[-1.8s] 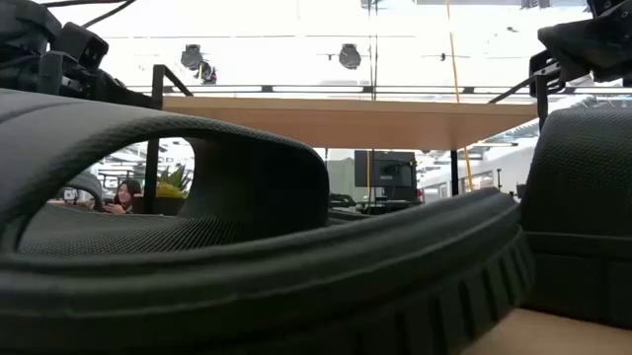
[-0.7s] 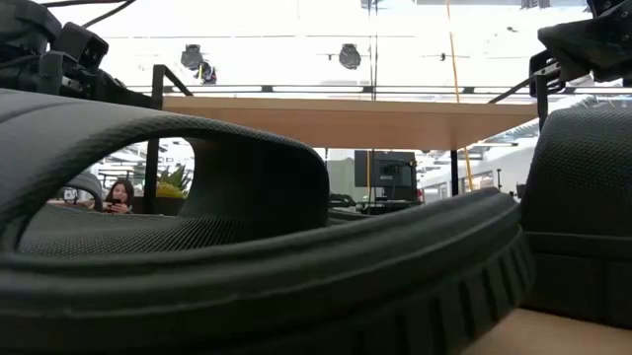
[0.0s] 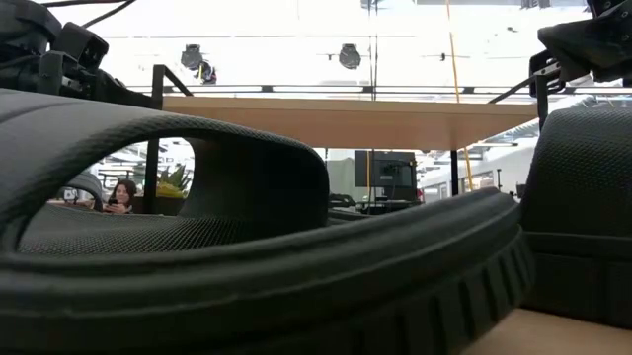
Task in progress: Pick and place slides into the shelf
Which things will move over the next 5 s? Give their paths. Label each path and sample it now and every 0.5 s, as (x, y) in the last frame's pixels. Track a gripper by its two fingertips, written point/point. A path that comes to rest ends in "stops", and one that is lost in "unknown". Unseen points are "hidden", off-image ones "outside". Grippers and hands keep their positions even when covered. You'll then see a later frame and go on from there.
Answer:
robot's right gripper: (543, 32)/(543, 32) (543, 32)/(543, 32) (543, 32)/(543, 32) (543, 32)/(543, 32) (543, 32)/(543, 32) (542, 32)/(542, 32) (538, 32)/(538, 32) (538, 32)/(538, 32) (526, 21)/(526, 21) outside (590, 0)/(575, 18)

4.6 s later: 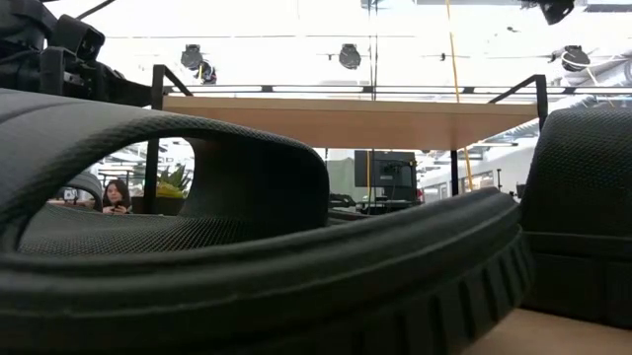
robot's right gripper: outside (596, 21)/(576, 47) outside outside outside outside outside outside outside outside outside

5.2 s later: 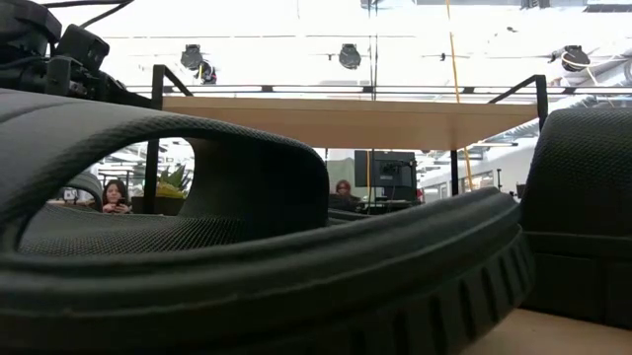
black slide sandal: hidden (406, 2) (419, 35) (433, 69) (457, 78) stops
wooden shelf with black frame: (350, 144) (350, 144) (350, 144) (350, 144) (369, 141) stops
robot's right gripper: outside outside (434, 28)/(434, 28) (442, 43)/(442, 44) (460, 74)/(460, 75) (451, 78)/(448, 84) (448, 71)/(437, 98) (430, 53)/(418, 75) (429, 29)/(428, 30) (477, 43)/(477, 43) (509, 63)/(509, 63)

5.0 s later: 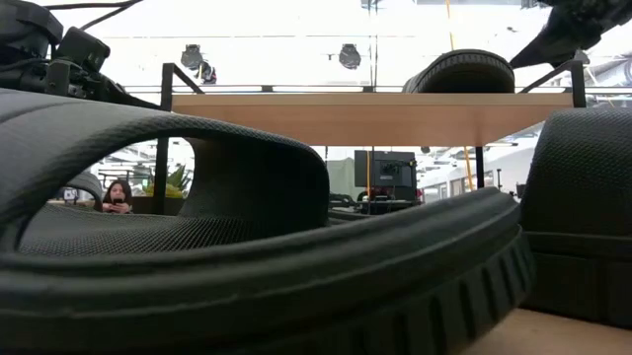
robot's right gripper: (509, 63)/(509, 63) (551, 17)/(551, 17) outside outside (607, 8)/(607, 8) (593, 54)/(593, 54) (573, 70)/(573, 70) (563, 74)/(563, 74) (572, 52)/(572, 52) outside (537, 22)/(537, 22)

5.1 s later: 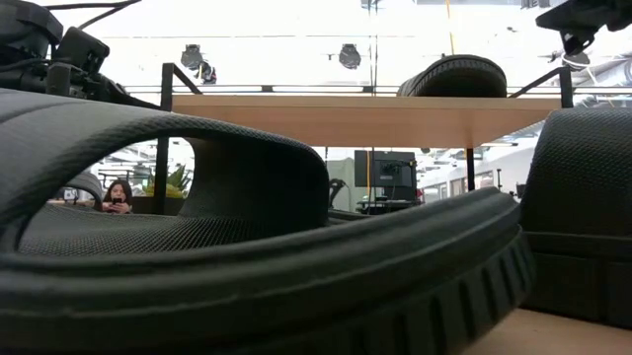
robot's left gripper: (164, 113)/(164, 112) (165, 112)/(164, 112) (165, 112)/(164, 112) (165, 112)/(164, 112) (164, 112)/(164, 112) (164, 113)/(164, 113) (164, 113)/(164, 113) (164, 113)/(164, 113) (164, 83)/(164, 83) (162, 76)/(162, 75) (135, 148)/(134, 133)
robot's right gripper: (538, 21)/(538, 21) outside outside (522, 34)/(522, 34) (547, 20)/(547, 20) (586, 14)/(586, 14) (620, 15)/(620, 15) (606, 36)/(606, 36) (607, 35)/(607, 35) (607, 35)/(607, 35) (616, 33)/(616, 33)

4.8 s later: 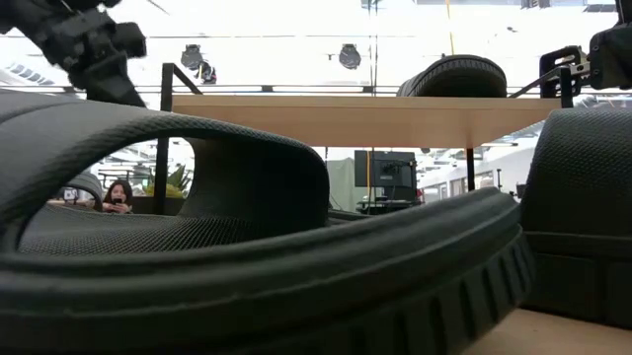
black slide sandal: (65, 199) (65, 199) (65, 199) (65, 199) (66, 197) (60, 181) (73, 110) (103, 8) hidden hidden (284, 12)
robot's left gripper: (146, 127)/(144, 120) (121, 166)/(126, 144) (58, 179)/(58, 152) (59, 198)/(54, 171) (60, 204)/(43, 174) (43, 171)/(41, 169) (62, 71)/(61, 70) outside outside outside outside
robot's right gripper: (607, 35)/(607, 35) (629, 31)/(629, 31) outside outside outside outside outside outside outside outside outside

